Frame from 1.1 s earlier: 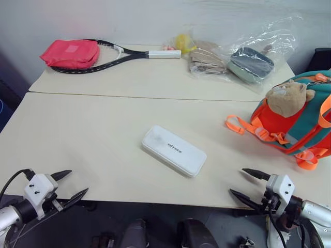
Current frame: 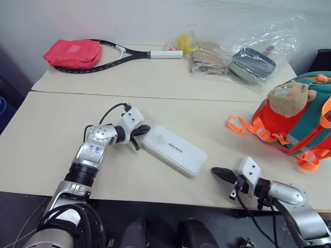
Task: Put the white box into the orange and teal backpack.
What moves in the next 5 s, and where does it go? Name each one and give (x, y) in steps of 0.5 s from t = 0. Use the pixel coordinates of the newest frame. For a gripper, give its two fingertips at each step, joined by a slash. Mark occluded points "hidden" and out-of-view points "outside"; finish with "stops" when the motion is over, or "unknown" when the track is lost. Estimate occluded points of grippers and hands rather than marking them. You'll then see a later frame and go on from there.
white box: (174, 151) (179, 151) (184, 152) (184, 152) (185, 150) (174, 151) (160, 153) (139, 149) (101, 129) (84, 124) (71, 104)
orange and teal backpack: (301, 115) (301, 115) (301, 115) (301, 115) (301, 115) (301, 115) (301, 115) (288, 108) (227, 113) (181, 120) (182, 119)
tan plush keychain: (289, 99) (289, 99) (289, 99) (289, 99) (289, 99) (289, 99) (289, 99) (264, 81) (184, 104) (157, 143) (159, 145)
left gripper: (149, 127)/(151, 128) (148, 142)/(148, 144) (127, 149)/(132, 154) (152, 152)/(157, 146) (167, 152)/(172, 147) (155, 152)/(160, 150) (141, 154)/(145, 156) (123, 152)/(127, 155) (90, 138)/(94, 138) (70, 133)/(75, 135) (49, 117)/(55, 120)
right gripper: (212, 168)/(211, 170) (212, 151)/(212, 153) (219, 148)/(218, 150) (218, 148)/(218, 150) (214, 148)/(213, 149) (245, 146)/(244, 147) (283, 141)/(280, 142) (254, 118)/(251, 119) (180, 134)/(177, 137) (182, 152)/(179, 155) (180, 147)/(177, 150)

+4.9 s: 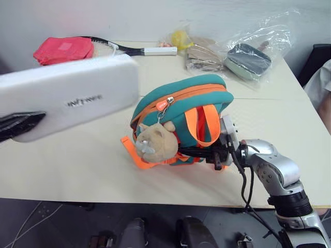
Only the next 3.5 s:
white box: (63, 98) (105, 132) (172, 111) hidden hidden hidden hidden hidden
orange and teal backpack: (181, 119) (186, 120) (191, 117) (188, 117) (192, 105) (190, 105) (184, 105) (186, 106)
tan plush keychain: (157, 143) (167, 155) (157, 134) (154, 137) (154, 111) (156, 111) (116, 113) (123, 134)
left gripper: (41, 112)/(47, 113) (81, 137)/(88, 148) (158, 102)/(161, 119) (142, 106)/(145, 132) (129, 118)/(134, 149) (146, 104)/(158, 125) (110, 109)/(117, 120) (112, 130)/(122, 145)
right gripper: (180, 148)/(177, 150) (180, 146)/(177, 149) (179, 145)/(176, 147) (177, 141)/(174, 143) (177, 125)/(174, 127) (173, 126)/(170, 128) (174, 122)/(171, 125) (197, 127)/(186, 135)

